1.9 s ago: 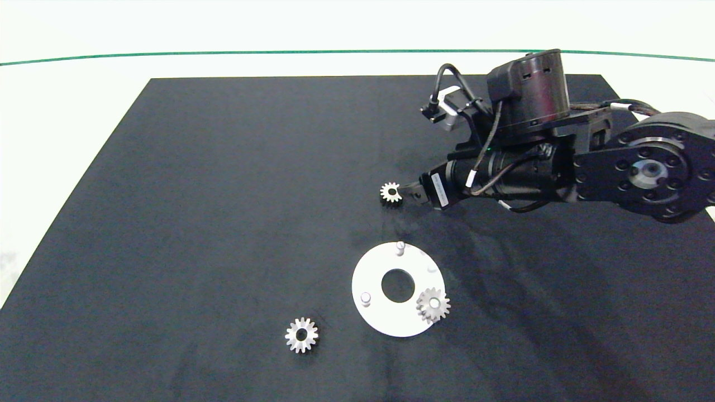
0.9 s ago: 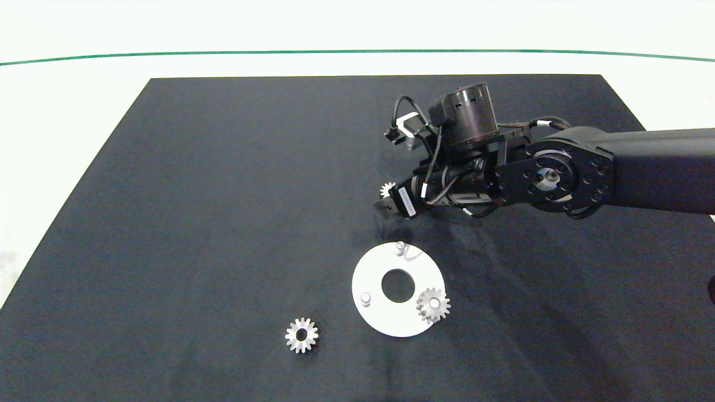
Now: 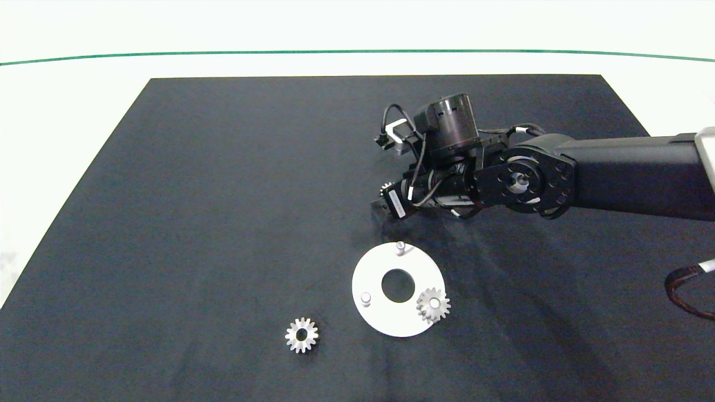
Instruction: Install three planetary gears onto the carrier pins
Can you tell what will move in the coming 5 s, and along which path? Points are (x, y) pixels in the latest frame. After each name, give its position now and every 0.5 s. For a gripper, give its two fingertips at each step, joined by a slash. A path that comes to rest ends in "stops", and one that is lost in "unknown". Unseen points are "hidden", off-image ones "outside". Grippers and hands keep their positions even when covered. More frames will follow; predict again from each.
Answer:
small silver gear: (391, 193) (391, 193) (391, 193) (392, 193) (392, 192) (400, 208) (410, 227) (418, 233) (410, 234) (405, 237) (403, 240)
right gripper: (371, 204)/(393, 184) (374, 202)/(392, 185) (377, 201)/(392, 186) (377, 200)/(392, 186) (377, 200)/(392, 185) (384, 216)/(401, 200) (393, 236)/(411, 218) (400, 243)/(421, 224) (392, 244)/(413, 225) (387, 247)/(407, 228) (385, 250)/(405, 231)

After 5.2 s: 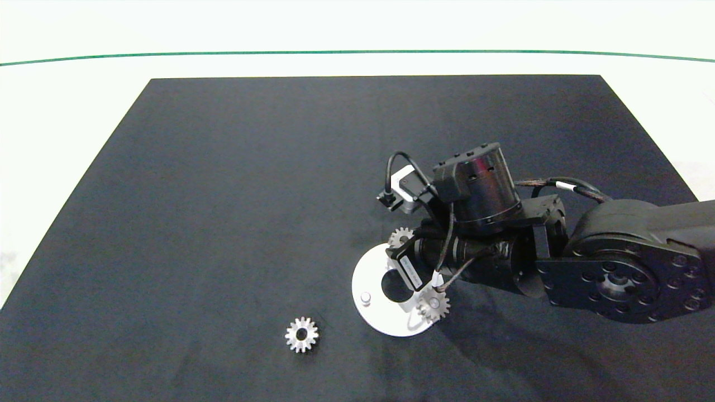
right gripper: (384, 250)/(404, 232) (381, 247)/(401, 230) (378, 250)/(404, 228) (374, 254)/(406, 227) (472, 259)/(527, 218) (655, 322)/(701, 273) outside outside outside outside outside
left gripper: outside outside outside outside outside (55, 390)/(89, 401) (124, 356)/(164, 401) (211, 314)/(255, 386) (244, 308)/(288, 377) (271, 307)/(317, 369) (280, 313)/(323, 373)

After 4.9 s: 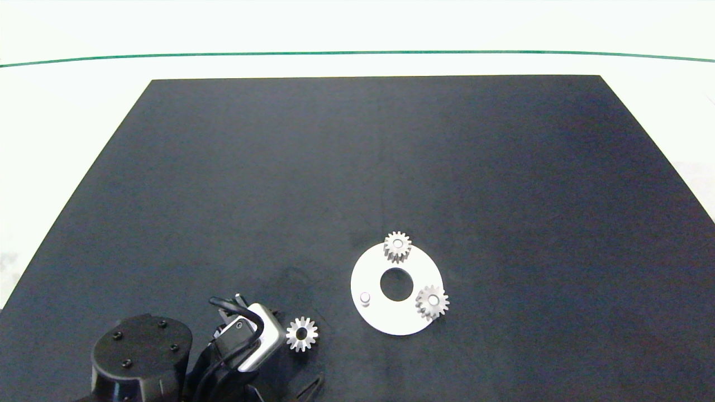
small silver gear: (302, 335) (302, 335) (302, 335) (302, 335) (303, 335) (302, 336) (315, 324) (329, 310) (343, 300) (357, 299) (364, 300)
left gripper: (278, 313)/(323, 376) (283, 314)/(323, 365) (292, 318)/(324, 354) (295, 322)/(322, 349) (299, 325)/(321, 344) (298, 326)/(320, 346) (311, 314)/(332, 335) (324, 301)/(346, 323) (338, 291)/(360, 313) (351, 289)/(373, 311) (358, 289)/(380, 310)

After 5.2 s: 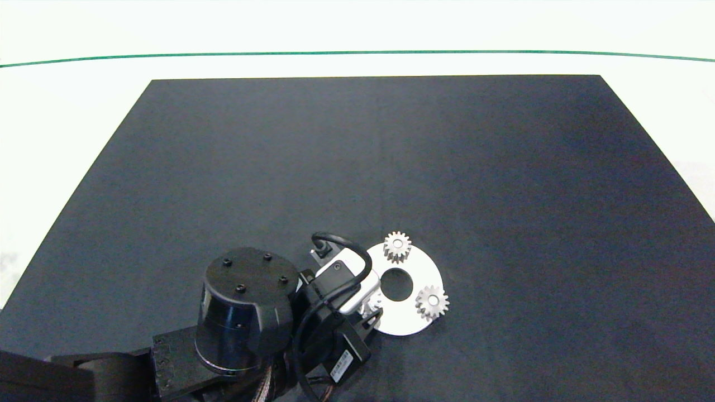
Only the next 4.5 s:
left gripper: (361, 289)/(382, 309) (364, 289)/(385, 308) (364, 292)/(385, 311) (363, 292)/(384, 311) (360, 288)/(381, 307) (359, 287)/(381, 306) (359, 289)/(381, 308) (358, 289)/(382, 308) (341, 280)/(370, 309) (325, 271)/(360, 309)

